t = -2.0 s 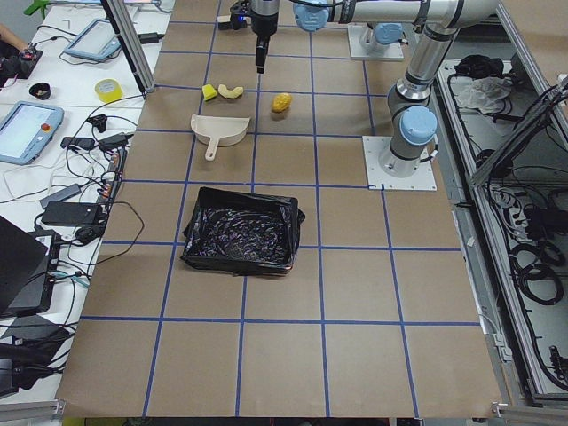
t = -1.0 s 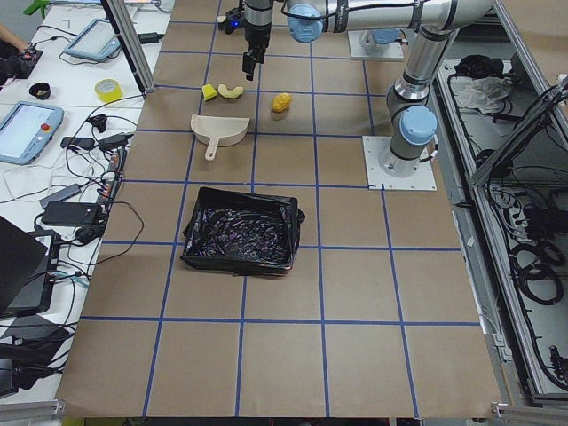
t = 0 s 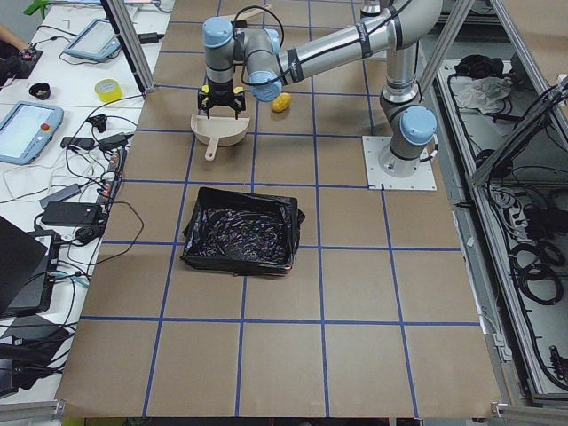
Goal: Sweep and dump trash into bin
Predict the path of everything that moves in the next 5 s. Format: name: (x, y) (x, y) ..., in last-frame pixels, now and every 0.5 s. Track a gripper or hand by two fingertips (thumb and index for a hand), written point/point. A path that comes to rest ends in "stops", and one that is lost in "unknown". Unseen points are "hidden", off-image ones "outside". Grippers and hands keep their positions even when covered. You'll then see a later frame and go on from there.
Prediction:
hand brush with black bristles: (240, 21) (240, 21) (240, 20) (241, 19) (241, 19) (237, 30) (233, 42) (231, 54) (232, 67) (233, 79) (235, 86)
robot's left gripper: (211, 118)/(237, 118) (208, 134)/(232, 135) (205, 139)/(228, 140) (205, 143)/(228, 143) (207, 145)/(230, 144) (210, 147)/(232, 146) (211, 148)/(231, 147) (217, 149)/(226, 149) (221, 149)/(223, 149) stops
robot's right gripper: (262, 0)/outside (259, 13)/(251, 3) (261, 18)/(255, 9) (261, 19)/(258, 14) (262, 17)/(261, 15) (257, 24)/(256, 21) (256, 43)/(255, 40) (250, 60)/(250, 57) (249, 75)/(249, 71) (251, 85)/(251, 82) (250, 105)/(251, 102)

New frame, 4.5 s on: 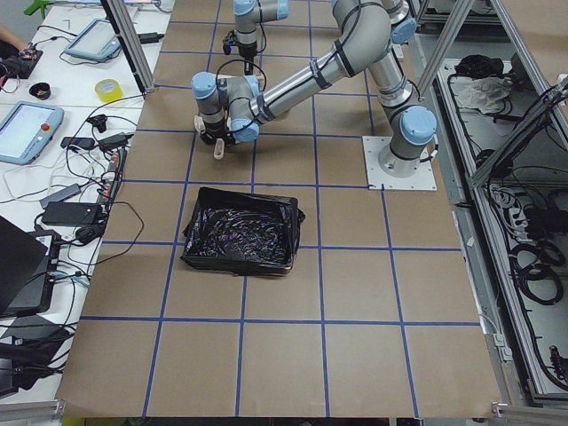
beige dustpan: (223, 130) (223, 130) (223, 130) (223, 130) (223, 130) (223, 130) (225, 129) (230, 129) (236, 128) (252, 128) (262, 130)
hand brush with black bristles: (233, 80) (235, 86) (238, 92) (241, 95) (246, 86) (252, 77) (258, 70) (263, 69) (269, 68) (280, 78) (288, 88)
robot's left gripper: (222, 149)/(224, 149) (222, 149)/(224, 149) (222, 148)/(224, 148) (222, 148)/(224, 148) (222, 148)/(224, 148) (222, 148)/(224, 148) (222, 148)/(224, 148) (222, 148)/(224, 148) (234, 147)/(236, 147) (251, 148)/(253, 148) (261, 149)/(263, 149)
robot's right gripper: (251, 86)/(251, 82) (250, 106)/(251, 102) (254, 120)/(255, 116) (258, 119)/(260, 116) (255, 91)/(257, 87) (267, 74)/(267, 70) (286, 73)/(285, 68) (292, 73)/(291, 69) (293, 71)/(292, 67) (302, 77)/(302, 73) (312, 88)/(311, 84)

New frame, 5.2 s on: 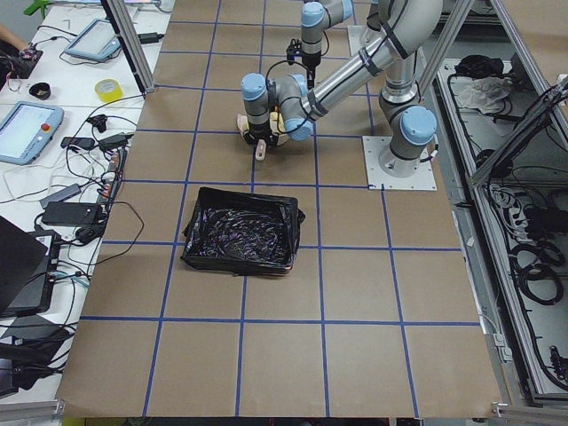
beige dustpan: (264, 130) (265, 131) (265, 131) (262, 132) (259, 134) (256, 141) (253, 151) (250, 161) (263, 199) (273, 228) (275, 236)
hand brush with black bristles: (291, 93) (288, 102) (284, 105) (278, 100) (271, 95) (263, 72) (253, 45) (244, 18) (240, 11) (240, 14) (240, 16)
yellow sponge piece: hidden (251, 124) (250, 124) (247, 127) (244, 130) (241, 142) (238, 157) (235, 172) (252, 207) (264, 235) (264, 251)
curved pale yellow bread piece: (269, 125) (269, 126) (269, 128) (267, 130) (264, 132) (261, 143) (258, 155) (254, 167) (268, 198) (270, 222) (255, 233)
orange-yellow oval bread roll: hidden (276, 115) (274, 116) hidden hidden hidden hidden (235, 158) (250, 188) (246, 219) (221, 239)
robot's left gripper: (263, 150)/(265, 150) (263, 150)/(265, 151) (263, 150)/(265, 150) (262, 154)/(264, 154) (258, 154)/(260, 154) (254, 151)/(256, 151) (249, 150)/(251, 149) (263, 180)/(265, 179) (288, 222)/(291, 220) (311, 246)/(313, 244) (295, 250)/(298, 248)
robot's right gripper: (311, 93)/(312, 89) (304, 108)/(305, 104) (298, 117)/(299, 113) (297, 117)/(298, 113) (297, 107)/(298, 103) (284, 64)/(285, 59) (267, 27)/(267, 23) (263, 12)/(263, 9) (262, 14)/(262, 11) (261, 18)/(261, 15) (261, 19)/(261, 16)

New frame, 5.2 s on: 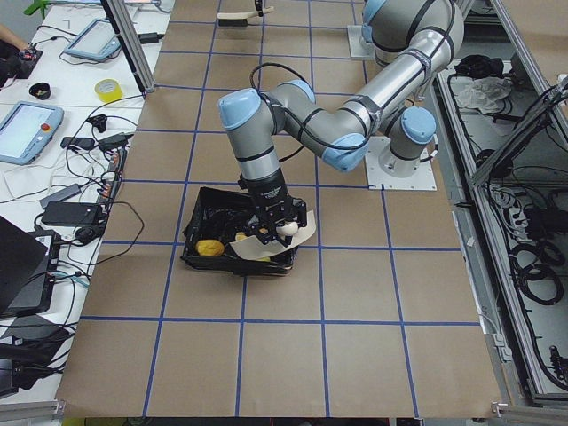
beige dustpan: (276, 240) (262, 211) (249, 184) (239, 160) (229, 136) (224, 125) (224, 128) (225, 130) stops
robot's left gripper: (286, 249)/(289, 247) (268, 240)/(272, 239) (250, 191)/(253, 191) (232, 140)/(234, 141) (222, 137)/(225, 137) (220, 142)/(222, 142) (219, 145)/(223, 145) (215, 143)/(228, 144) (218, 119)/(231, 118) (233, 90)/(248, 83) (250, 71)/(262, 59)
robot's right gripper: (262, 20)/(262, 17) (263, 22)/(263, 19) (263, 22)/(263, 19) (262, 23)/(263, 17) (258, 15)/(259, 5) outside outside outside outside stops

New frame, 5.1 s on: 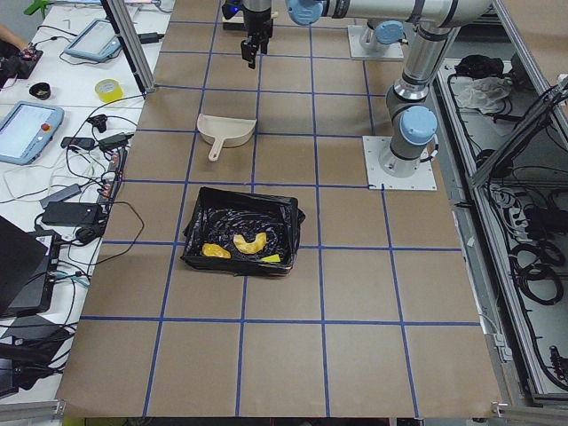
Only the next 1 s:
human hand: (30, 48)/(31, 54) (16, 31)/(18, 36) (51, 12)/(59, 10)

